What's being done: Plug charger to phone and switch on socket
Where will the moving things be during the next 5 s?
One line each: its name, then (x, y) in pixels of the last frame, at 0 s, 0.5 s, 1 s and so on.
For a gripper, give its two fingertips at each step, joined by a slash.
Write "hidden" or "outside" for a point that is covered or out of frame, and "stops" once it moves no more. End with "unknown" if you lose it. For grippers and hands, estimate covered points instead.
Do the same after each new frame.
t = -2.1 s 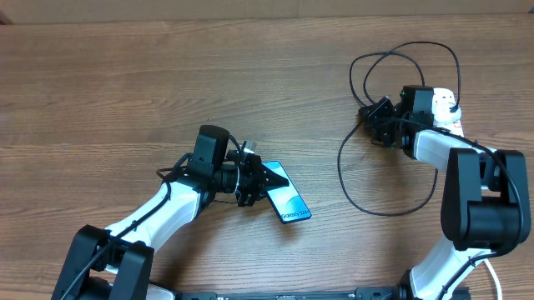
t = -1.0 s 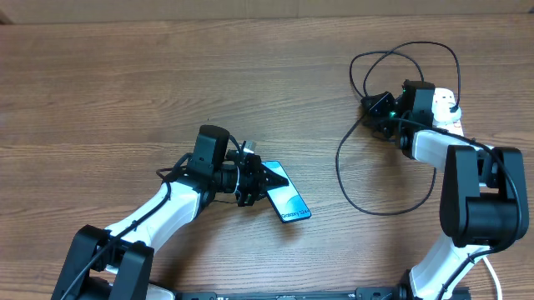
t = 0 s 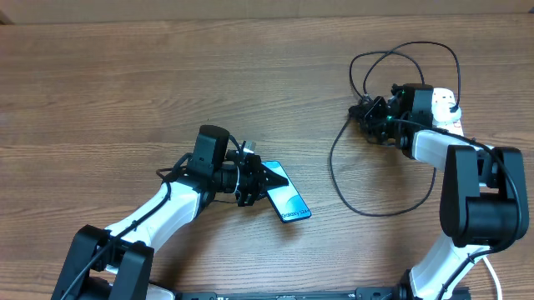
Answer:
Galaxy S24+ phone: (285, 192) (290, 177) (283, 166) (284, 150) (284, 142) (254, 135) (249, 124) (263, 124) (262, 123) (255, 122) (257, 122)
black charger cable: (395, 119) (396, 131) (399, 140) (398, 142) (396, 142) (390, 143) (381, 144) stops
robot's left gripper: (286, 183)/(287, 183) (299, 166)/(299, 166) (293, 158)/(293, 158) (292, 137)/(292, 136) (292, 129)/(292, 129) (262, 123)/(262, 122) (255, 105)/(255, 105) (273, 113)/(273, 113) (272, 112)/(272, 112) (265, 112)/(265, 111) (269, 114)/(269, 113)
robot's right gripper: (351, 111)/(351, 111) (335, 154)/(335, 154) (340, 212)/(340, 212) (341, 229)/(341, 229) (335, 225)/(335, 225) (316, 212)/(316, 212) (283, 206)/(283, 206) (274, 199)/(274, 199) stops

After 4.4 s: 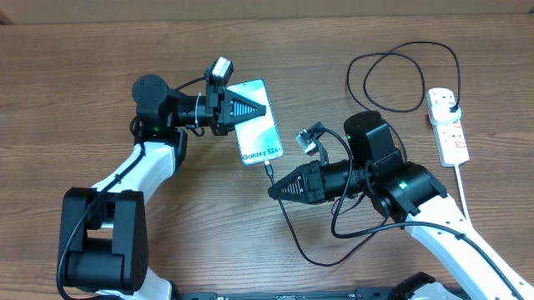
Galaxy S24+ phone: (255, 122) (256, 122) (258, 123) (260, 123) (260, 123) (259, 122) (258, 120) (259, 122) (262, 125) (256, 122) (219, 112)
robot's left gripper: (265, 111)/(265, 111) (269, 114)/(269, 113) (269, 113)/(269, 113) (269, 112)/(269, 112) (269, 113)/(269, 112) (269, 113)/(269, 112) (268, 109)/(268, 109) (272, 115)/(272, 115) (272, 115)/(272, 114) (272, 115)/(272, 115) (218, 96)/(218, 96)
robot's right gripper: (272, 193)/(272, 193) (272, 194)/(272, 194) (273, 196)/(273, 196) (273, 197)/(273, 197) (273, 196)/(273, 196) (273, 195)/(273, 195) (269, 188)/(269, 188) (273, 180)/(277, 180) (272, 181)/(283, 180) (288, 183)/(306, 179) (264, 189)/(285, 183)

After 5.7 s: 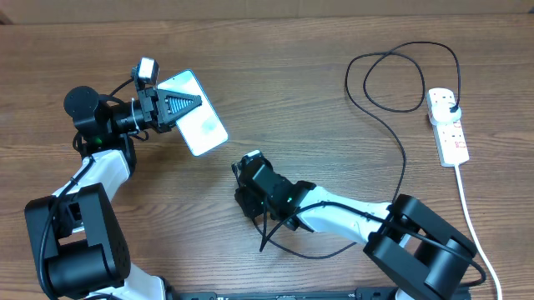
Galaxy S24+ phone: (193, 112) (193, 112) (193, 112) (200, 114) (237, 119) (249, 120) (249, 125) stops
black charger cable: (367, 144) (367, 144) (375, 144) (376, 141) (380, 145) (375, 150) stops
robot's left gripper: (201, 101)/(201, 101) (201, 101)/(201, 101) (201, 101)/(201, 101) (204, 102)/(204, 102) (249, 107)/(249, 107) (258, 109)/(258, 109) (259, 114)/(259, 114) stops
robot's right gripper: (239, 196)/(256, 188) (237, 193)/(240, 192) (274, 189)/(274, 189) (275, 184)/(275, 184) (294, 211)/(294, 211) (272, 223)/(272, 223) (267, 212)/(267, 212) (269, 207)/(269, 207) stops

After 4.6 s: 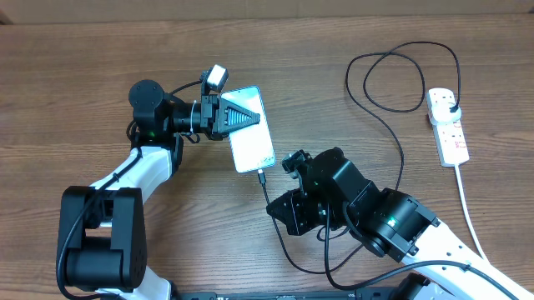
robot's right gripper: (271, 209)/(271, 209) (271, 209)/(271, 209) (270, 208)/(270, 208) (270, 208)/(270, 208) (269, 208)/(269, 208) (273, 199)/(273, 199) (269, 189)/(270, 188) (266, 200)/(285, 188) (257, 201)/(268, 195) (263, 187)/(263, 187) (259, 182)/(259, 182)

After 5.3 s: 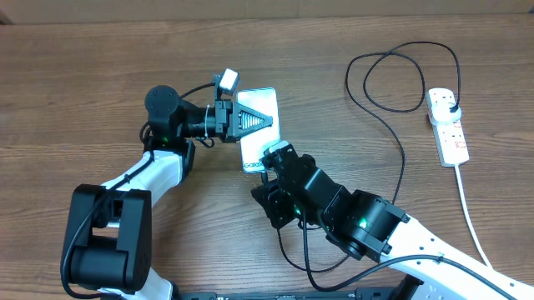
Galaxy S24+ phone: (259, 130) (285, 138) (278, 160) (267, 179) (266, 164) (264, 170) (265, 179) stops
robot's left gripper: (273, 122)/(273, 122) (296, 128)/(296, 128) (288, 159)/(288, 159) (275, 173)/(275, 173) (273, 147)/(274, 147) (269, 160)/(271, 159) (274, 175)/(276, 174) (275, 177)/(281, 173) (273, 177)/(283, 171) (271, 178)/(289, 168) (271, 177)/(292, 167)
robot's right gripper: (257, 191)/(266, 186) (286, 207)/(325, 186) (330, 209)/(372, 188) (331, 208)/(374, 190) (332, 208)/(374, 191) (332, 208)/(374, 190) (324, 205)/(367, 189) (312, 201)/(356, 187) stops

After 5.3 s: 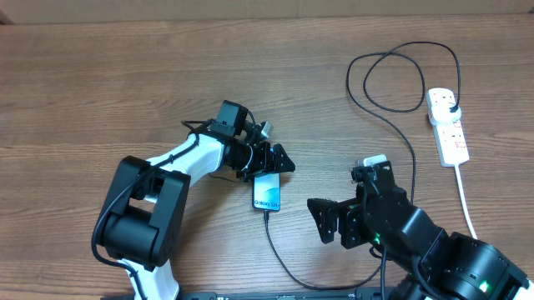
robot's left gripper: (271, 175)/(292, 168) (268, 177)/(293, 172) (266, 176)/(297, 170) (262, 176)/(294, 168) (258, 175)/(290, 167) (254, 173)/(287, 166) (254, 173)/(287, 166) (242, 170)/(276, 164) (197, 164)/(239, 157) (143, 196)/(192, 184) (132, 199)/(182, 184)
robot's right gripper: (313, 202)/(357, 190) (310, 200)/(354, 189) (304, 197)/(349, 190) (304, 197)/(348, 190) (304, 197)/(348, 190) (301, 196)/(346, 190) (301, 196)/(345, 190) (309, 193)/(338, 189) (365, 177)/(365, 177) (447, 161)/(447, 161) (473, 127)/(473, 127)

